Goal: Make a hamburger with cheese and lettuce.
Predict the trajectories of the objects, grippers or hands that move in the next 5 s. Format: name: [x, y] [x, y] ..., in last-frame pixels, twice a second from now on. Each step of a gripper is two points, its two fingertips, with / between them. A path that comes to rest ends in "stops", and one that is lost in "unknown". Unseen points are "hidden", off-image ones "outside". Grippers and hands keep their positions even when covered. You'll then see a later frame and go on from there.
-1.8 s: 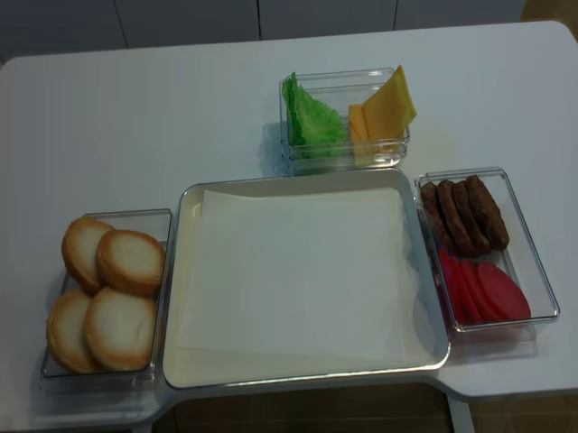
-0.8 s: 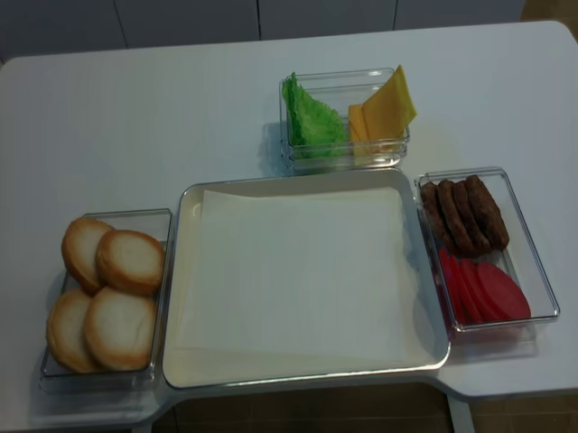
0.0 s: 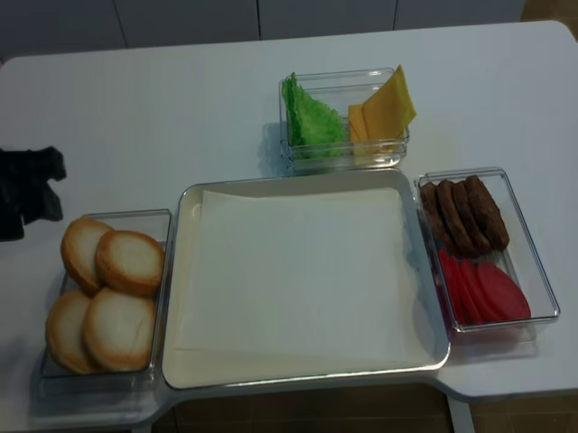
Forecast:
toasted bun half: [91, 254] [91, 254] [91, 254] [92, 255] [92, 257] [91, 258] [90, 259] [91, 258] [93, 257] [92, 255] [74, 243]
black robot gripper: [60, 216]/[22, 236] [76, 233]/[43, 253] [88, 245]/[60, 263] [91, 248]/[67, 263] [89, 251]/[68, 264] [89, 253]/[67, 267] [87, 253]/[64, 266] [83, 253]/[67, 263] [81, 253]/[71, 261] [79, 251]/[70, 258] [56, 235]/[47, 242]

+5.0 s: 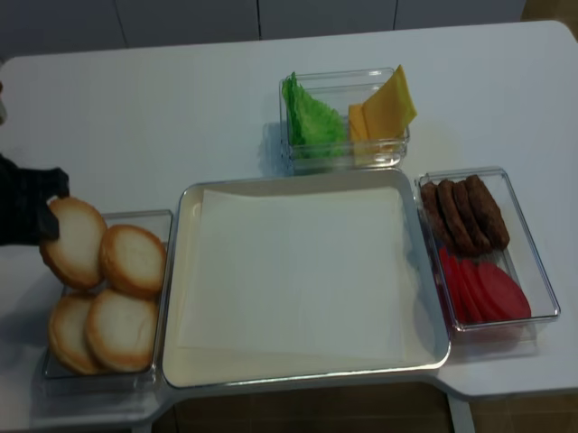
toasted bun half: [74, 243] [53, 214] [97, 172] [218, 208] [303, 250] [304, 253] [306, 256] [305, 260] stops
black robot gripper: [56, 235]/[47, 242] [33, 208]/[24, 215] [71, 166]/[62, 174] [196, 198]/[187, 205] [284, 238]/[275, 247] [287, 243]/[278, 251] [289, 247]/[280, 255] [293, 242]/[274, 254] [289, 232]/[258, 244] [257, 221]/[232, 225] [182, 220]/[159, 227]

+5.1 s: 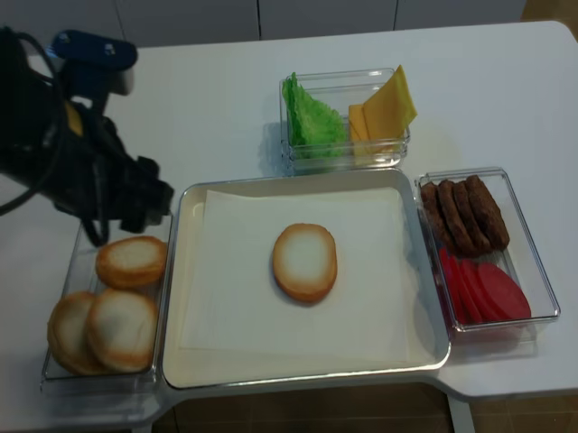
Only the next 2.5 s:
black robot gripper: [160, 221]/[137, 229] [81, 221]/[58, 229] [34, 231]/[11, 240] outside outside outside

